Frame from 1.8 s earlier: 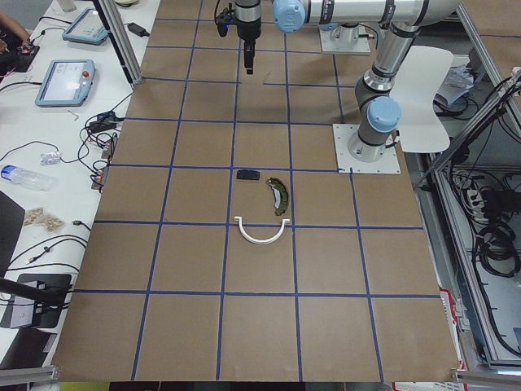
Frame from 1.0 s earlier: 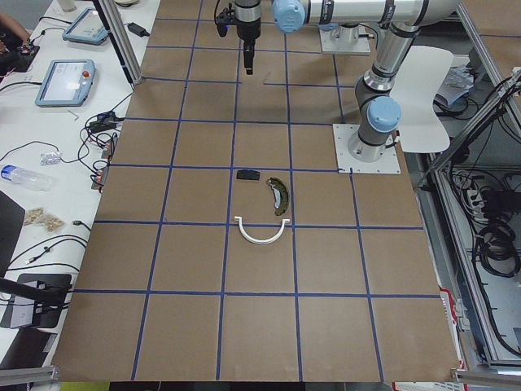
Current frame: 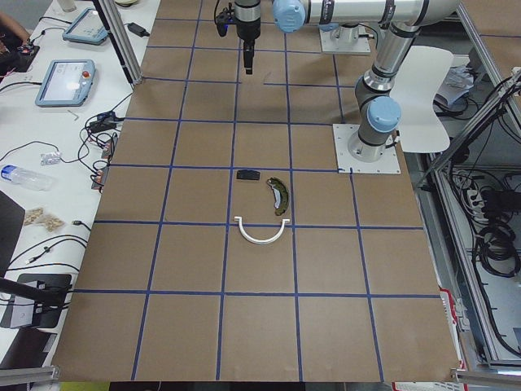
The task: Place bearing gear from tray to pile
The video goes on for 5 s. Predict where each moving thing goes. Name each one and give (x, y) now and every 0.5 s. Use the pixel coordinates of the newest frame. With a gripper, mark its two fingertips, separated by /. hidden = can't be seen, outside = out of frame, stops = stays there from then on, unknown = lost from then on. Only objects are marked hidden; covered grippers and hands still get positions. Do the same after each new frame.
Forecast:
robot's left gripper: (250, 75)/(251, 59) (250, 75)/(251, 59) (250, 75)/(251, 59) (250, 75)/(251, 59) (250, 75)/(251, 59) (250, 75)/(251, 59) (249, 75)/(251, 59) (249, 77)/(251, 61) (248, 81)/(249, 64) (245, 85)/(245, 69) (248, 87)/(249, 73)
robot's right gripper: outside outside outside outside outside (239, 17)/(239, 14) (245, 60)/(245, 57) (258, 89)/(259, 86) (246, 74)/(248, 67) (239, 18)/(242, 8) outside

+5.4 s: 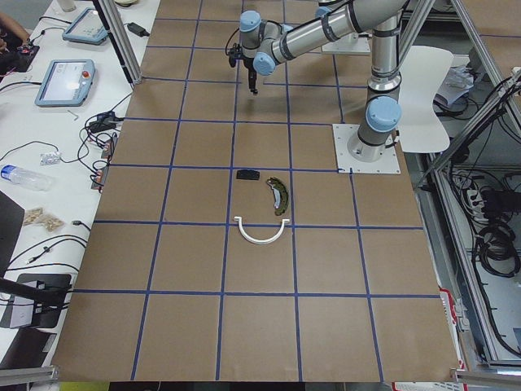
small black bearing gear: (256, 91) (256, 91) (256, 91) (256, 91) (244, 91) (232, 91) (228, 123) (233, 147) (241, 165) (249, 183) (250, 187)
robot's left gripper: (254, 92)/(255, 78) (257, 96)/(258, 83) (257, 98)/(258, 88) (256, 98)/(256, 90) (253, 94)/(253, 90) (234, 93)/(235, 89) (226, 125)/(227, 120) (238, 166)/(239, 160) (244, 181)/(244, 176) (250, 187)/(250, 181) (252, 192)/(252, 187)
robot's right gripper: outside outside outside outside outside outside outside (233, 26)/(234, 24) (248, 66)/(248, 63) (253, 86)/(253, 83) (235, 71)/(237, 62)

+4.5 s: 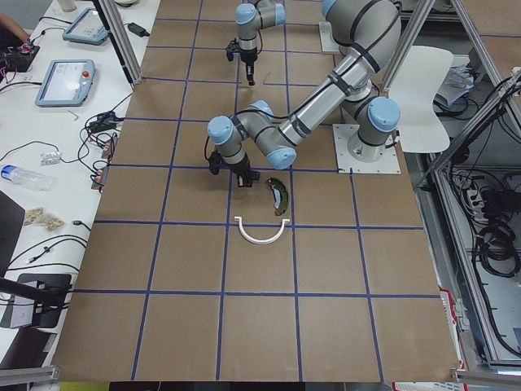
robot's left gripper: (250, 186)/(250, 181) (252, 192)/(252, 187) (251, 197)/(251, 185) (238, 186)/(240, 168) (229, 139)/(230, 123) (238, 97)/(239, 83) (249, 88)/(250, 75) (249, 91)/(250, 77) (250, 93)/(251, 82) (251, 92)/(251, 87) (251, 90)/(251, 87)
robot's right gripper: (253, 86)/(253, 83) (235, 72)/(237, 63) (223, 24)/(223, 14) outside outside stops

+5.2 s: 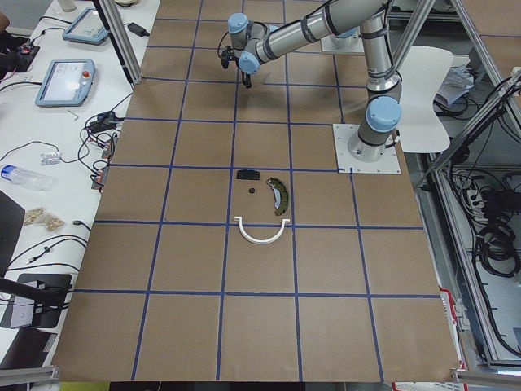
small black bearing gear: (249, 85) (230, 97) (225, 137) (232, 163) (242, 185) (247, 193) (249, 194) stops
robot's left gripper: (248, 89)/(249, 85) (231, 100)/(231, 96) (225, 141)/(226, 137) (233, 179)/(234, 173) (242, 196)/(242, 190) (248, 195)/(248, 190) (248, 196)/(249, 191) (248, 197)/(248, 192) (249, 197)/(250, 192) (250, 199)/(251, 191) (247, 202)/(249, 184)
robot's right gripper: outside outside (238, 1)/outside (242, 6)/outside (244, 2)/outside stops

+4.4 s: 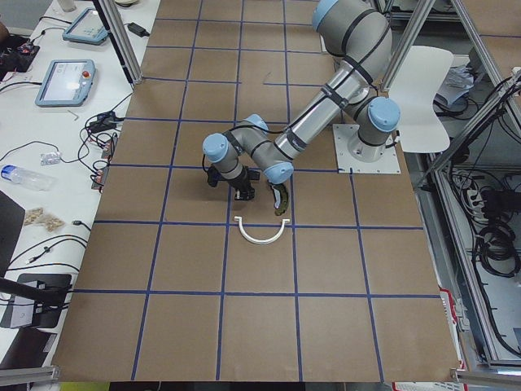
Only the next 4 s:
robot's left gripper: (250, 198)/(251, 192) (248, 202)/(250, 188) (243, 192)/(246, 172) (231, 147)/(235, 127) (226, 93)/(232, 75) (242, 72)/(246, 55) (254, 75)/(258, 59) stops

